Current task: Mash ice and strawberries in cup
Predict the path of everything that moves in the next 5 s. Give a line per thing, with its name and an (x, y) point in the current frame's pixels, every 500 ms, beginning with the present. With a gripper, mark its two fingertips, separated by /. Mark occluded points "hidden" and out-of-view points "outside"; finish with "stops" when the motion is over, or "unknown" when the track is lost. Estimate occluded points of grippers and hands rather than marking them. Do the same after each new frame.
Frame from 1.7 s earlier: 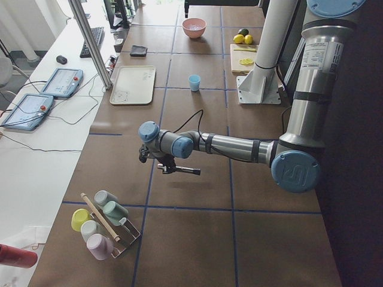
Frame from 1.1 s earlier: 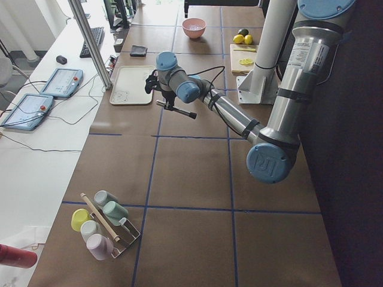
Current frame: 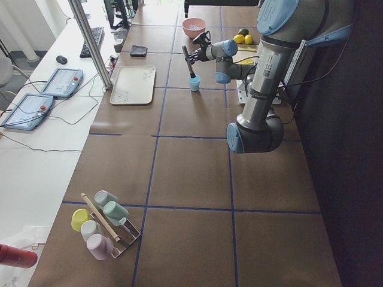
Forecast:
metal muddler with black tip: (189, 62) (190, 63) (192, 64) (194, 66) (195, 64) (195, 58) (193, 55) (187, 61) (177, 80) (167, 99) (167, 127)
robot's left gripper: (185, 60)/(188, 57) (184, 58)/(187, 56) (188, 60)/(191, 58) (191, 64)/(194, 61) (192, 63)/(194, 61) (192, 54)/(195, 52) (191, 50)/(194, 48) (184, 56)/(187, 54) (173, 69)/(176, 66) (162, 96)/(165, 92) (158, 132)/(160, 128)

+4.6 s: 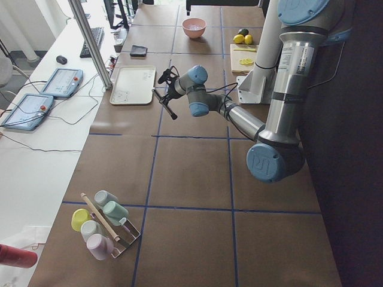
metal muddler with black tip: (165, 104) (168, 135) (176, 157) (186, 165) (191, 163) stops
robot's left gripper: (160, 105)/(162, 101) (160, 140)/(161, 135) (174, 164)/(174, 159) (184, 168)/(184, 164) (187, 165)/(187, 161) (187, 164)/(187, 160) (186, 164)/(186, 160) (186, 167)/(187, 163) (187, 167)/(187, 163) (186, 166)/(186, 162) (184, 167)/(185, 157)

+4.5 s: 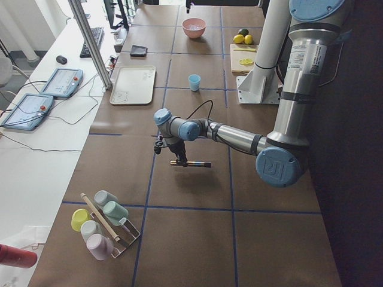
robot's left gripper: (186, 166)/(186, 162) (185, 167)/(185, 157) (185, 148)/(187, 134) (184, 145)/(187, 129) (182, 171)/(187, 153) (184, 189)/(188, 169) (185, 186)/(189, 167) (186, 183)/(190, 163) (200, 191)/(202, 170) (197, 187)/(200, 167) (194, 184)/(198, 164)
robot's right gripper: (188, 14)/(189, 10) (188, 14)/(189, 10) (188, 14)/(189, 9) (192, 9)/(191, 5) (197, 3)/outside (199, 3)/outside (201, 3)/outside (201, 2)/outside (200, 1)/outside (201, 1)/outside (198, 3)/outside

